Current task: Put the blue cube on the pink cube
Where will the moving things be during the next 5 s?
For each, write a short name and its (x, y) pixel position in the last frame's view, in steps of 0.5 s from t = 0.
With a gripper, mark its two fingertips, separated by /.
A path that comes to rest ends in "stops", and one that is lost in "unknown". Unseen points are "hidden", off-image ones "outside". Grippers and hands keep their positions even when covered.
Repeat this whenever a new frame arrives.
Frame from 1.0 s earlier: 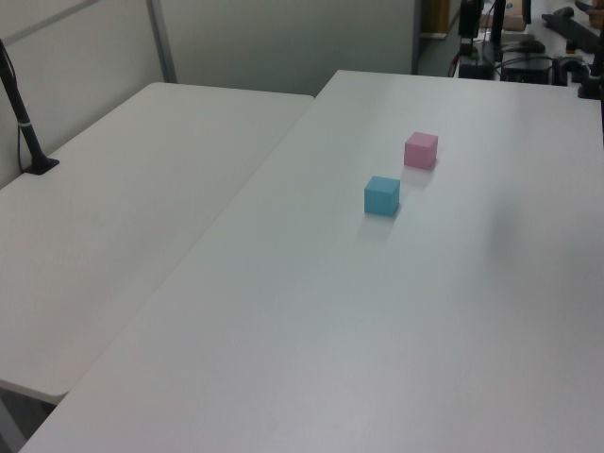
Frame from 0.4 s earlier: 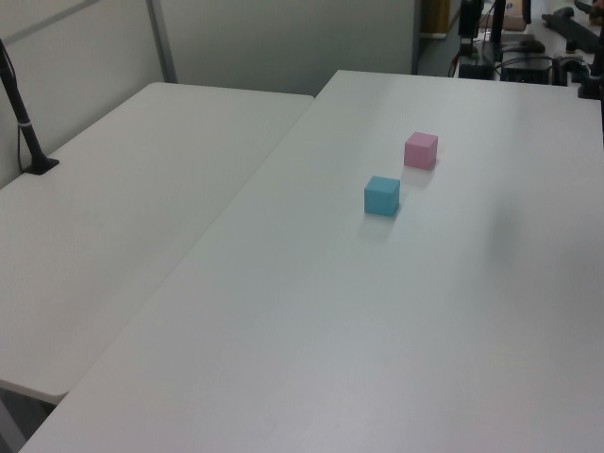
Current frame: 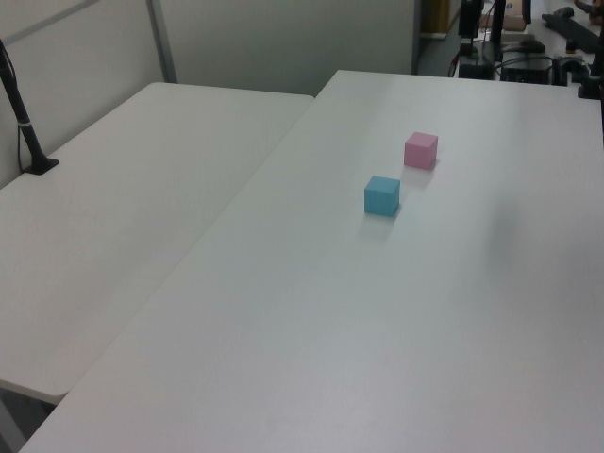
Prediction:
blue cube: (382, 196) (382, 196) (382, 196) (382, 196) (382, 196) (382, 196) (382, 196) (379, 193) (381, 164) (401, 130) (430, 119)
robot gripper: (465, 55)/(477, 40) (465, 55)/(477, 40) (471, 63)/(479, 48) (429, 106)/(437, 87) (391, 158)/(402, 138) (384, 182)/(396, 161) (380, 197)/(392, 175) (377, 196)/(388, 178) (380, 168)/(389, 153) (401, 133)/(410, 120) (430, 121)/(438, 108)

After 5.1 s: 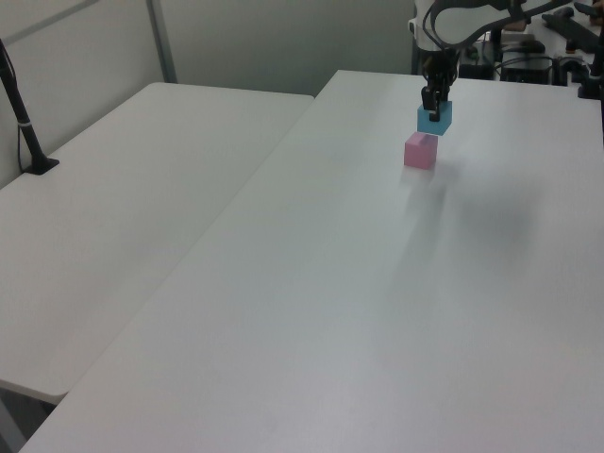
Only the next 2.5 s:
robot gripper: (434, 120)/(442, 107) (428, 128)/(436, 114) (423, 128)/(437, 109) (429, 90)/(449, 76) (450, 57)/(470, 40) (449, 57)/(466, 40)

